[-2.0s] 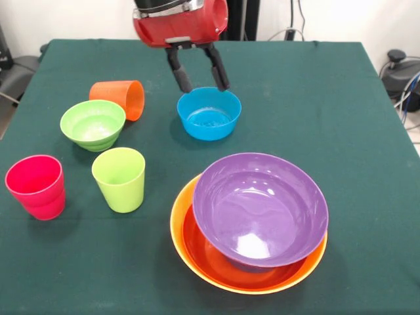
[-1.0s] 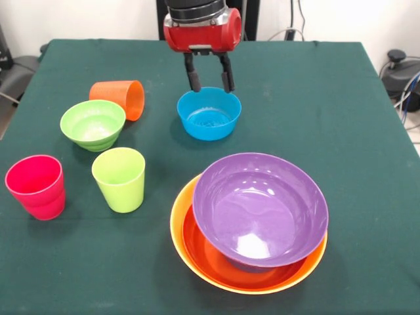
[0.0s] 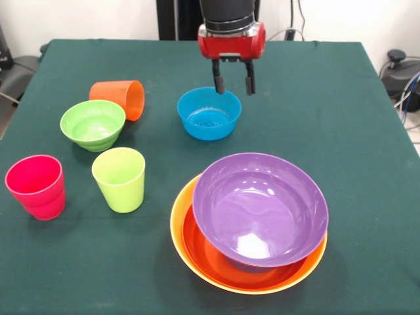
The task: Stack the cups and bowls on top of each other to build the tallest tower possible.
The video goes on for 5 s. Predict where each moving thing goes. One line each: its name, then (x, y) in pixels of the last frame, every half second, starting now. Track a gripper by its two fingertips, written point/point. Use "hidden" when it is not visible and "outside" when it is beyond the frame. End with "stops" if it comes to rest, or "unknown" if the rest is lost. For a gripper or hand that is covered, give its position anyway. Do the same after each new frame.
blue bowl: (209, 114) (209, 114) (209, 114) (199, 107) (194, 104) (195, 94) (198, 76) (187, 70) (183, 95) (192, 129) (205, 151)
gripper: (249, 93)/(227, 93) (246, 102)/(225, 100) (245, 106)/(225, 104) (233, 106)/(230, 106) (223, 103)/(223, 103) (226, 93)/(226, 93) (233, 76)/(233, 76) (227, 73)/(227, 73) (228, 94)/(228, 94) (243, 136)/(243, 136) (255, 162)/(255, 162)

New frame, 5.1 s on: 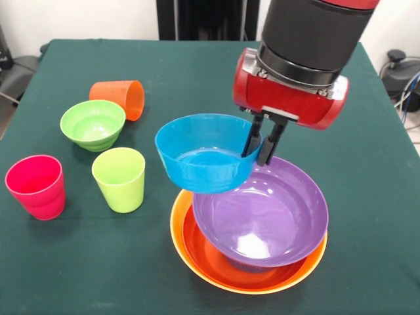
blue bowl: (209, 154) (228, 151) (242, 164) (248, 185) (248, 195) (248, 198) (250, 200) (255, 205) stops
gripper: (256, 162)/(256, 162) (273, 160)/(273, 160) (292, 170)/(292, 170) (293, 193)/(293, 193) (292, 206)/(292, 206) (292, 208)/(292, 208) (293, 208)/(290, 207) (313, 213)/(282, 202) (295, 185)/(262, 173) (233, 122)/(202, 108) (196, 85)/(170, 72)

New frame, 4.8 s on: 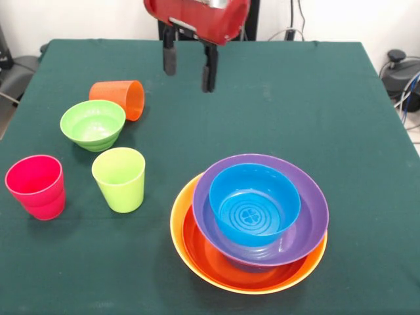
gripper: (205, 89)/(177, 76) (187, 84)/(164, 72) (184, 85)/(162, 74) (191, 87)/(169, 75) (197, 88)/(174, 77) (197, 88)/(175, 77) (194, 93)/(171, 83) (187, 96)/(165, 85) (159, 115)/(137, 104) (137, 143)/(114, 131) (122, 163)/(101, 151)

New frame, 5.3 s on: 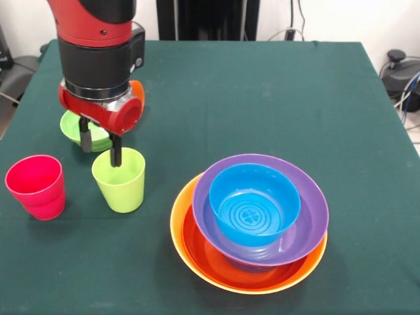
pink cup: (36, 188) (36, 188) (36, 188) (36, 188) (34, 195) (32, 206) (33, 210) stops
gripper: (113, 164)/(92, 153) (95, 159)/(75, 148) (77, 159)/(57, 147) (58, 158)/(39, 147) (59, 172)/(39, 162) (56, 185)/(36, 174) (62, 188)/(41, 178) (65, 187)/(44, 177) (64, 186)/(43, 176) (57, 179)/(36, 169) (54, 174)/(33, 164)

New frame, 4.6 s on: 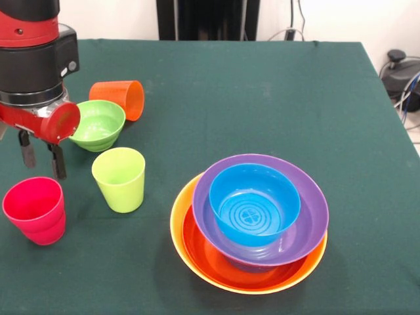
pink cup: (35, 211) (35, 211) (34, 212) (29, 217) (24, 223) stops
gripper: (57, 177)/(36, 167) (53, 174)/(32, 164) (49, 177)/(29, 167) (37, 184)/(18, 173) (28, 191)/(9, 180) (29, 190)/(10, 179) (34, 181)/(15, 170) (35, 183)/(16, 172) (18, 199)/outside (7, 208)/outside (23, 212)/(4, 201)

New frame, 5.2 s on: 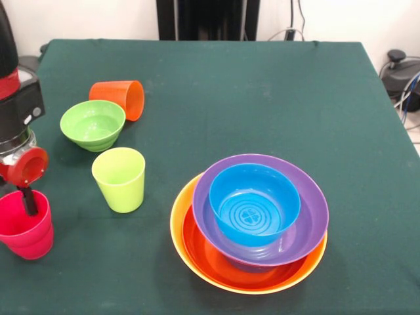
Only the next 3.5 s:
pink cup: (22, 225) (35, 219) (39, 208) (62, 179) (120, 177) (172, 174) (200, 163) (209, 147)
gripper: (29, 213)/(10, 203) (22, 212)/(22, 212) (25, 202)/(25, 202) (46, 172)/(46, 172) (100, 170)/(100, 170) (148, 171)/(148, 171) (176, 161)/(176, 161) (180, 146)/(180, 146)

